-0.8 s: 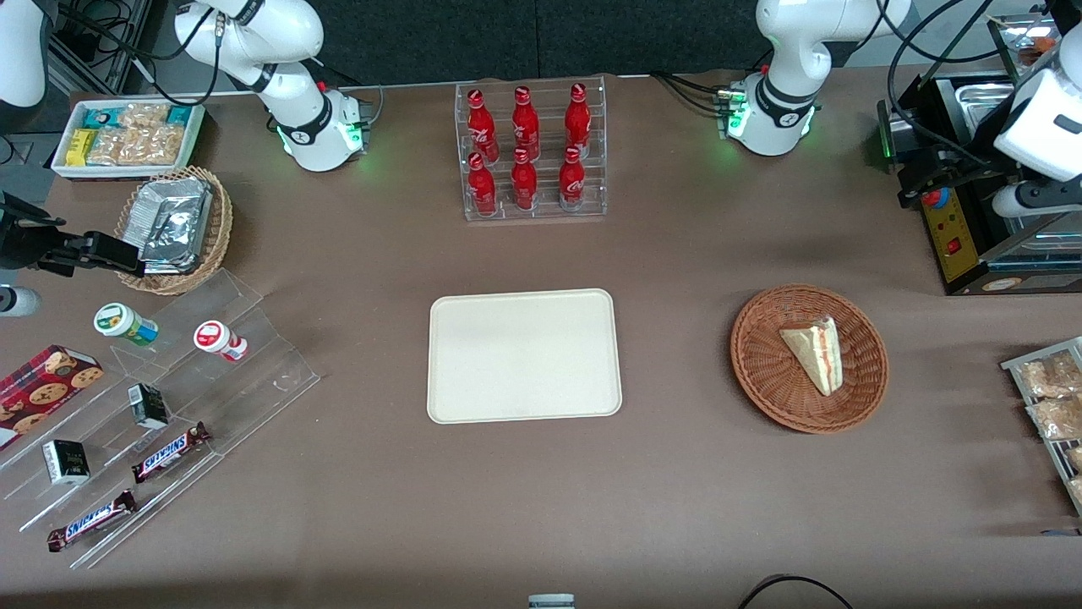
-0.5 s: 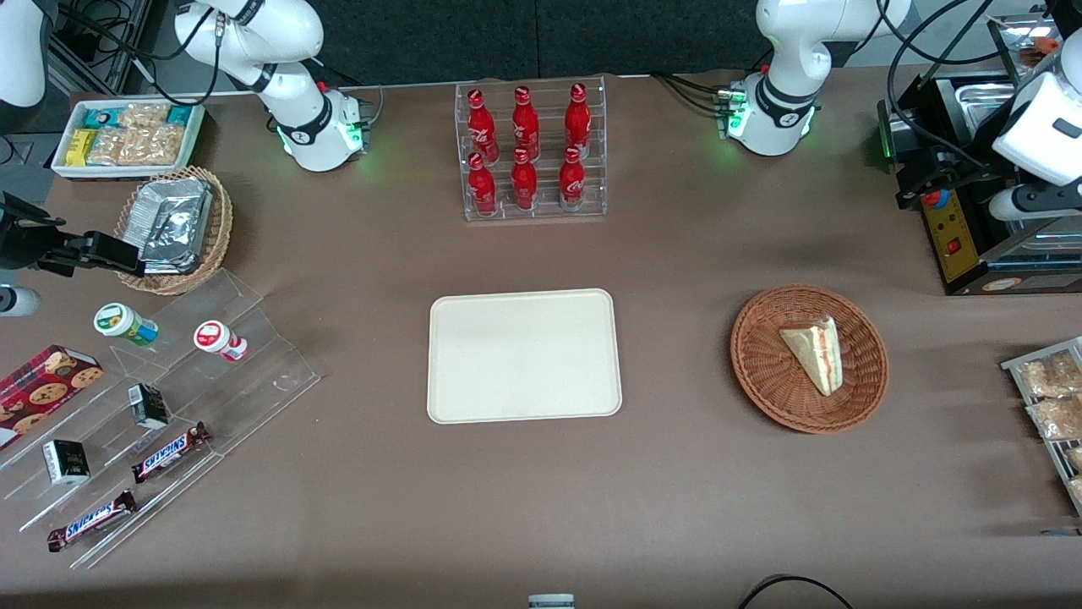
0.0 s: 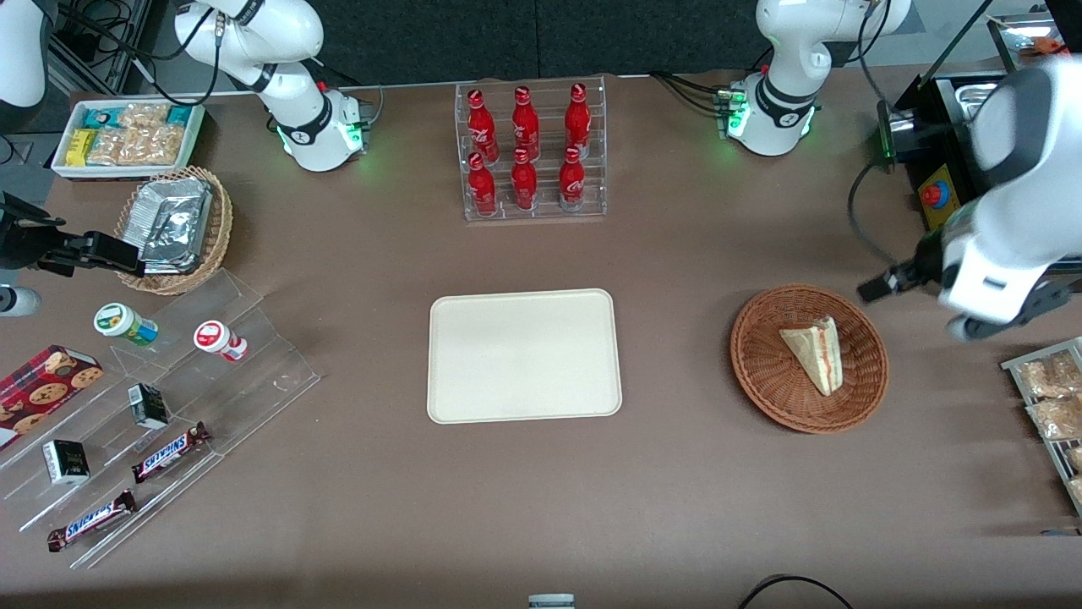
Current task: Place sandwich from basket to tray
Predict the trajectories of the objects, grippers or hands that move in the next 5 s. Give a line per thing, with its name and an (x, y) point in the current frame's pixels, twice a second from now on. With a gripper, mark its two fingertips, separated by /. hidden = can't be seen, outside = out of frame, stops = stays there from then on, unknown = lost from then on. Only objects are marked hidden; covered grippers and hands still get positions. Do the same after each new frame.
triangular wrapped sandwich: (817, 354) (817, 354) (817, 354) (817, 354) (818, 351) (830, 298) (704, 310) (597, 328) (551, 344) (539, 348) (539, 348)
gripper: (865, 295)/(919, 271) (820, 346)/(858, 317) (808, 340)/(848, 316) (801, 348)/(839, 326) (814, 339)/(827, 332) (826, 280)/(837, 275) (685, 267)/(694, 264) (572, 301)/(580, 299) (540, 330)/(547, 329) (534, 331)/(541, 330) (531, 336)/(564, 327)

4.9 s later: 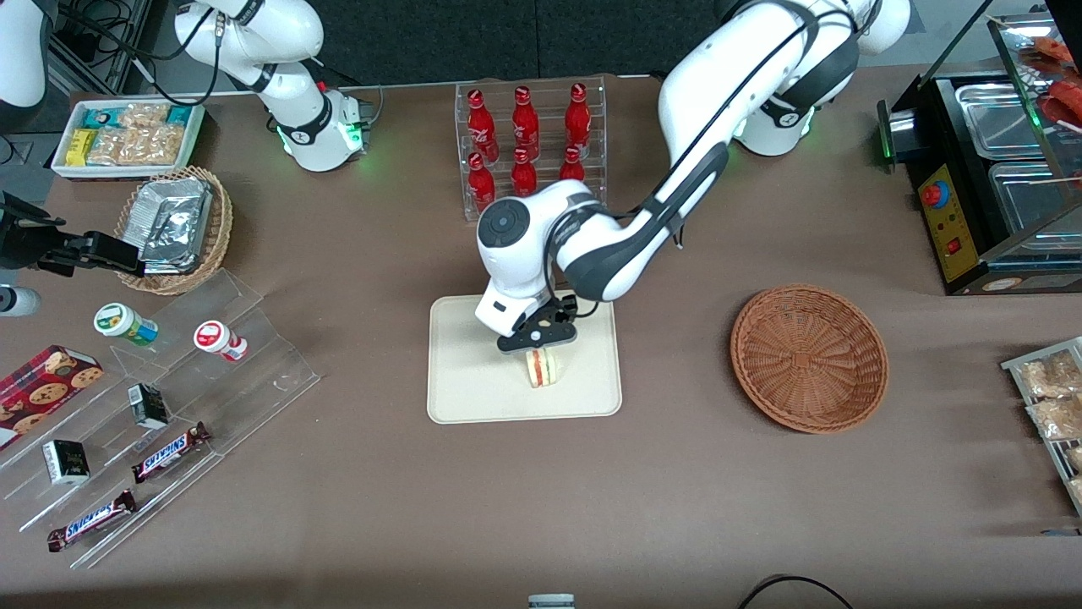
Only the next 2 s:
gripper: (530, 336)/(558, 330) (600, 313)/(655, 286) (741, 255)/(807, 228) (879, 207)/(951, 190) (948, 186)/(1021, 177)

